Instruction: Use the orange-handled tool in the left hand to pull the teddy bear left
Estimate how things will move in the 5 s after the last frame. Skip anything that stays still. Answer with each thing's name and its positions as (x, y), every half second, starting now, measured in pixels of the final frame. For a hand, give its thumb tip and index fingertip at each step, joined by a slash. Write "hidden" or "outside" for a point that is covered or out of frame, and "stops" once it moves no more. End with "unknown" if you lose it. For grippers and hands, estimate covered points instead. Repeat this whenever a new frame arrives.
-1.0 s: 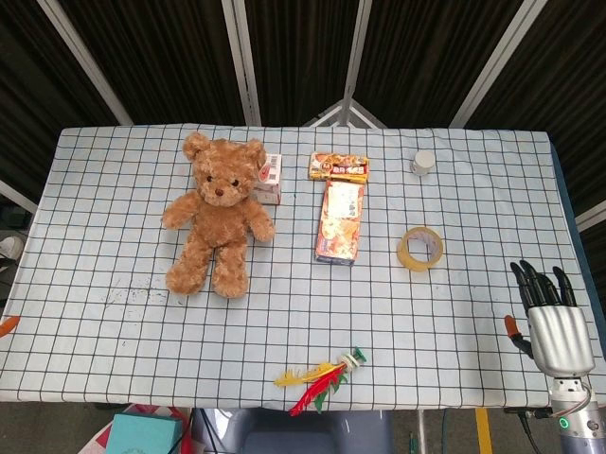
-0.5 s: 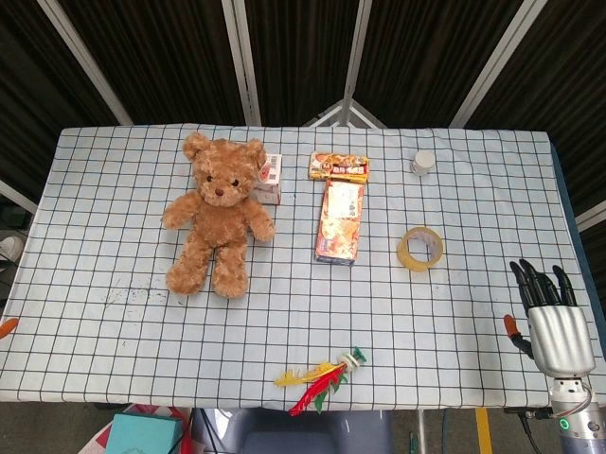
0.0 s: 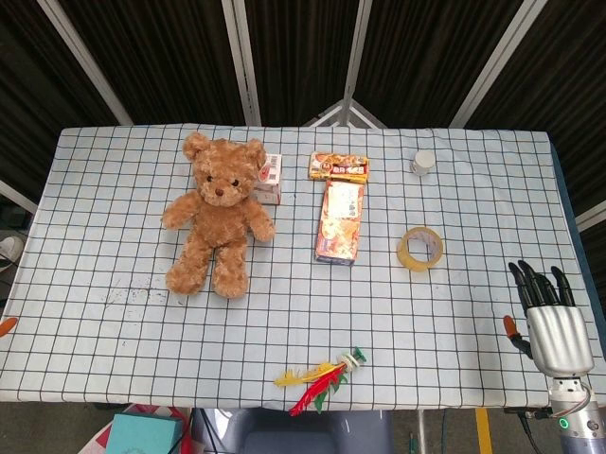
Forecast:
left robot hand: (17, 319)/(0, 266) (33, 319)/(24, 260) (74, 296)/(64, 248) (116, 255)/(106, 222) (144, 237)/(135, 207) (169, 225)/(160, 197) (181, 223)/(171, 196) (189, 222)/(181, 195) (193, 224)/(185, 199) (188, 220)/(184, 202) (179, 212)/(173, 199)
right robot hand: (507, 317)/(511, 263) (511, 317)/(517, 263) (516, 315)/(524, 260) (523, 315)/(533, 260) (526, 316)/(537, 261) (530, 315)/(544, 261) (534, 315)/(550, 260) stops

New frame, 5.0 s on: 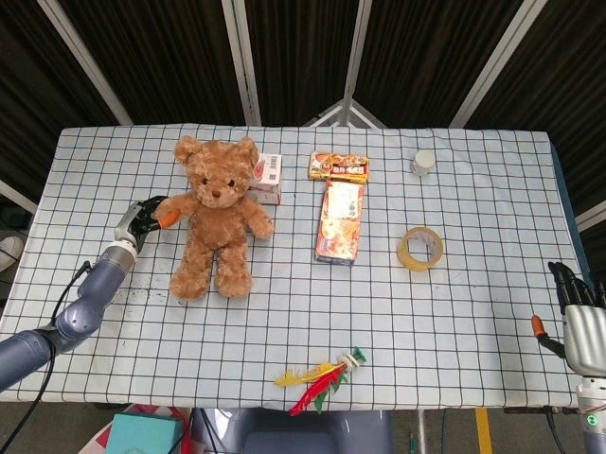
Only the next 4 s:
left robot hand: (179, 212)/(173, 199) (170, 218)/(166, 205) (170, 218)/(165, 205) (173, 215)/(167, 202) (171, 216)/(166, 204) (172, 216)/(167, 202) (176, 217)/(169, 202) (177, 222)/(151, 187) (88, 256)/(60, 196)

